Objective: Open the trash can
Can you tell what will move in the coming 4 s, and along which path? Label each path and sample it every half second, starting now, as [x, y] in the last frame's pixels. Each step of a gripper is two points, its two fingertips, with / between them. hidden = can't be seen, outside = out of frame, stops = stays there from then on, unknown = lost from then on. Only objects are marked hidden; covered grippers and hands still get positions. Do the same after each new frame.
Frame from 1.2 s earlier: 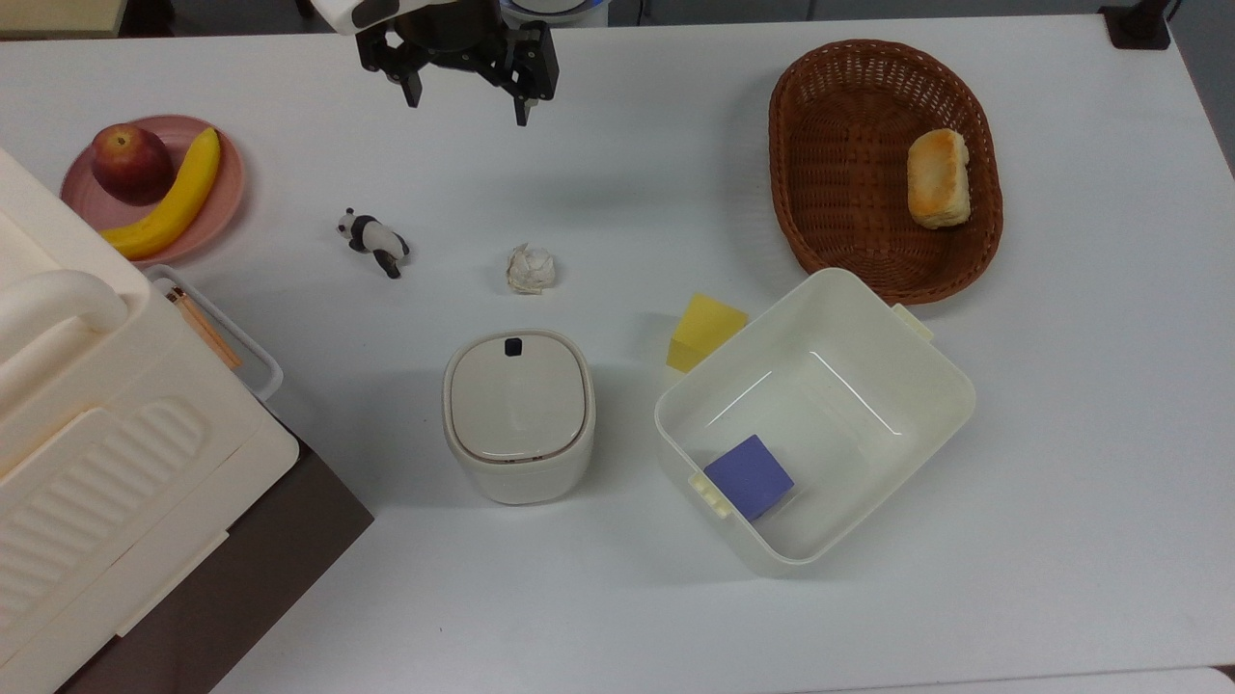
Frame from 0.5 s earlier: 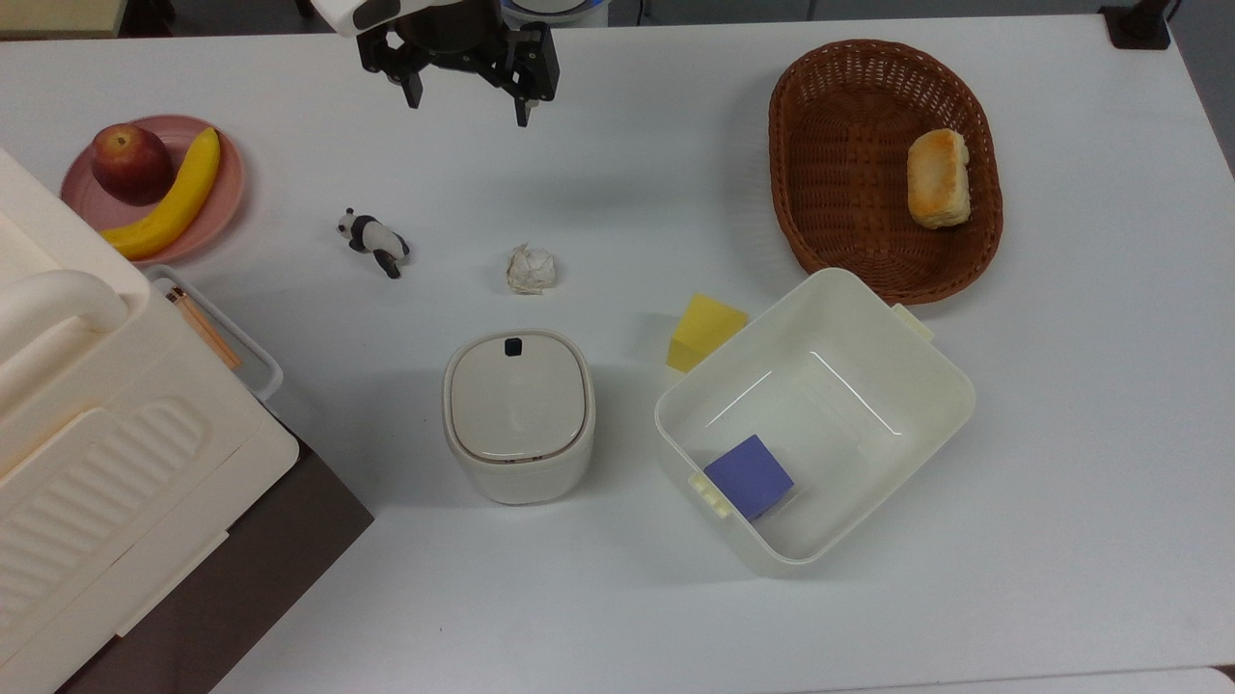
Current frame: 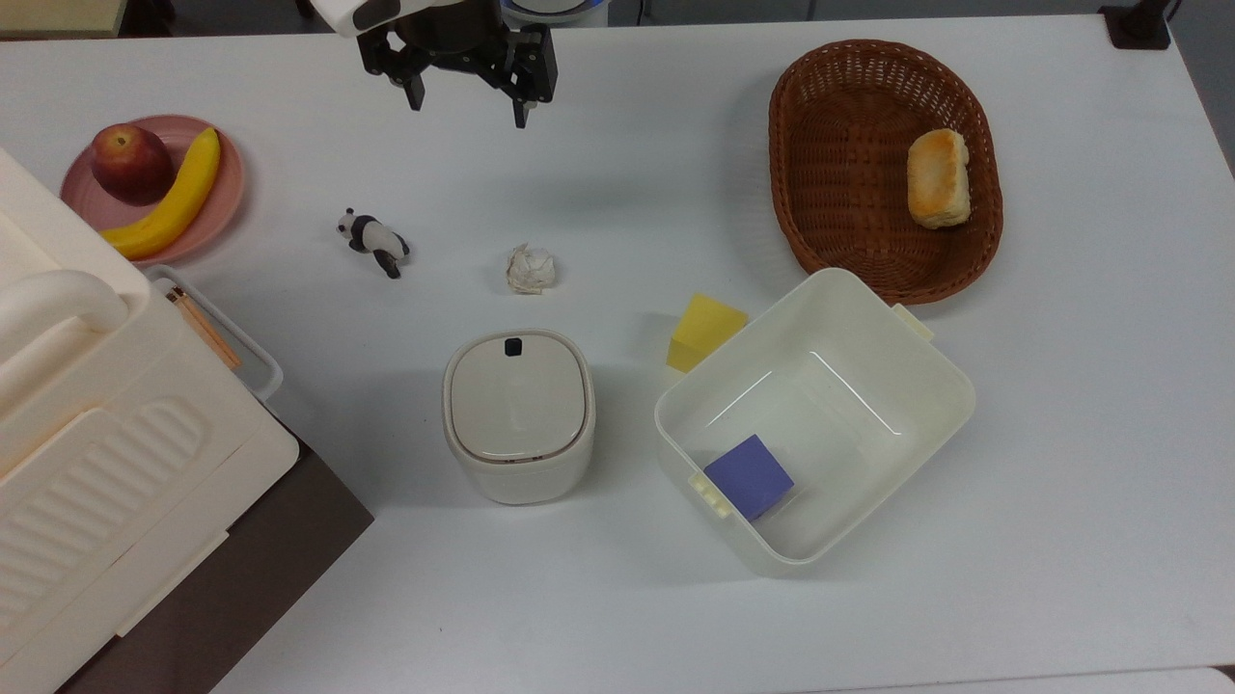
black robot gripper: [417, 110]/[519, 127] [434, 151]/[478, 157] [440, 229]/[453, 232] [444, 332]/[455, 334] [489, 357]/[501, 359] [516, 371]/[527, 371] [492, 259]/[522, 260] [445, 133]/[524, 138] [415, 114]/[531, 120]

